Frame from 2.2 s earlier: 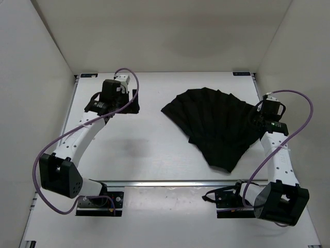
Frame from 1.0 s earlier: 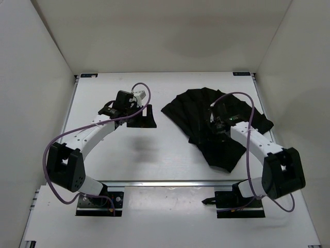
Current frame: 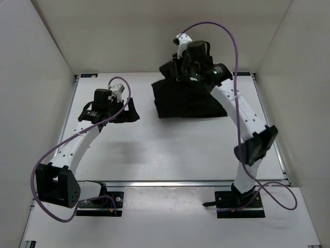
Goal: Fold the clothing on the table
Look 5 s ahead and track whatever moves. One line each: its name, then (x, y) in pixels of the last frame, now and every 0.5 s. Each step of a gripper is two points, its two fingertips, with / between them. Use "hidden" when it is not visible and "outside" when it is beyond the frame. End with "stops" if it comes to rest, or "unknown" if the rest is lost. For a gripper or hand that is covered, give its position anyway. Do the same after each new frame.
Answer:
black pleated skirt: (186, 97) (179, 109) (173, 121) (170, 127) (170, 127) (169, 121) (166, 110) (166, 115) (168, 114) (180, 98) (175, 114)
robot's left gripper: (124, 117)/(140, 117) (126, 115)/(142, 116) (143, 141)/(158, 142) (144, 146)/(158, 144) (136, 143)/(150, 139) (131, 141)/(146, 138) (120, 128)/(135, 123) (127, 128)/(141, 123) (120, 119)/(134, 113) (122, 108)/(137, 103) (125, 112)/(140, 107)
robot's right gripper: (173, 72)/(173, 72) (203, 132)/(218, 133) (201, 128)/(215, 127) (189, 131)/(202, 128) (182, 143)/(191, 139) (181, 134)/(181, 134) (169, 72)/(169, 72) (207, 129)/(207, 129) (162, 70)/(162, 70) (211, 119)/(211, 119) (175, 102)/(175, 102)

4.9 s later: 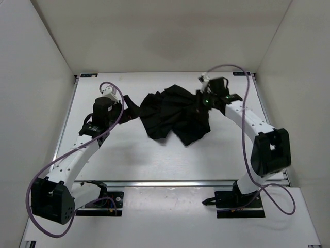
black pleated skirt: (175, 113) (172, 119) (168, 125) (164, 131) (165, 135) (175, 136) (180, 136) (179, 135) (170, 129) (159, 126) (159, 123)
robot's left gripper: (127, 113)/(142, 109) (96, 96)/(112, 87) (117, 96)/(132, 89) (143, 113)/(158, 111) (147, 133)/(160, 129) (166, 157)/(179, 153) (172, 164)/(184, 159) (182, 162)/(186, 160) (157, 148)/(157, 148) (137, 158)/(150, 149) (140, 157)/(148, 151)
robot's right gripper: (190, 110)/(190, 110) (175, 83)/(175, 83) (202, 139)/(202, 139) (192, 121)/(192, 121) (202, 133)/(202, 133) (225, 133)/(225, 133) (224, 135)/(224, 135) (223, 136)/(223, 136) (219, 135)/(219, 135) (204, 141)/(204, 141) (203, 143)/(203, 143)

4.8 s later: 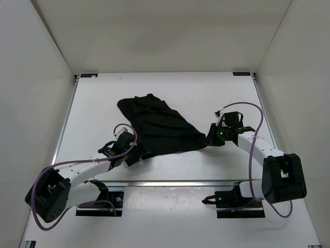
black pleated skirt: (158, 128) (161, 117) (163, 108) (168, 107) (173, 97) (177, 54) (169, 131) (166, 127) (164, 123) stops
robot's left gripper: (139, 159)/(151, 150) (141, 154)/(141, 154) (134, 89)/(135, 89) (129, 71)/(129, 70) (138, 69)/(138, 68) (139, 60)/(140, 60) (133, 127)/(133, 127) (136, 121)/(137, 121) (124, 112)/(139, 107) (127, 132)/(135, 130) (130, 137)/(131, 136)
robot's right gripper: (204, 144)/(204, 144) (202, 144)/(202, 144) (205, 104)/(205, 104) (213, 86)/(213, 86) (214, 66)/(214, 66) (224, 68)/(224, 68) (205, 132)/(205, 132) (198, 113)/(198, 113) (197, 109)/(210, 109) (197, 123)/(210, 123) (201, 123)/(202, 123)

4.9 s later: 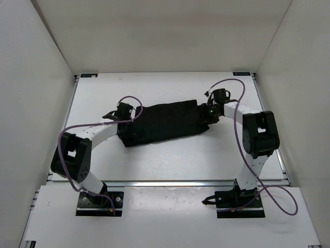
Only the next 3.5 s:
black pleated skirt: (164, 123) (168, 119) (172, 115) (172, 114) (170, 115) stops
robot's left gripper: (129, 135)/(131, 135) (143, 129)/(145, 129) (163, 121)/(166, 121) (160, 123)/(164, 122) (131, 114)/(145, 109) (153, 119)/(162, 118) (152, 131)/(161, 129) (130, 115)/(145, 111)
robot's right gripper: (201, 123)/(203, 123) (206, 114)/(206, 114) (172, 106)/(172, 106) (162, 117)/(169, 115) (183, 102)/(189, 102) (188, 111)/(197, 112) (191, 110)/(199, 111) (198, 99)/(211, 99)

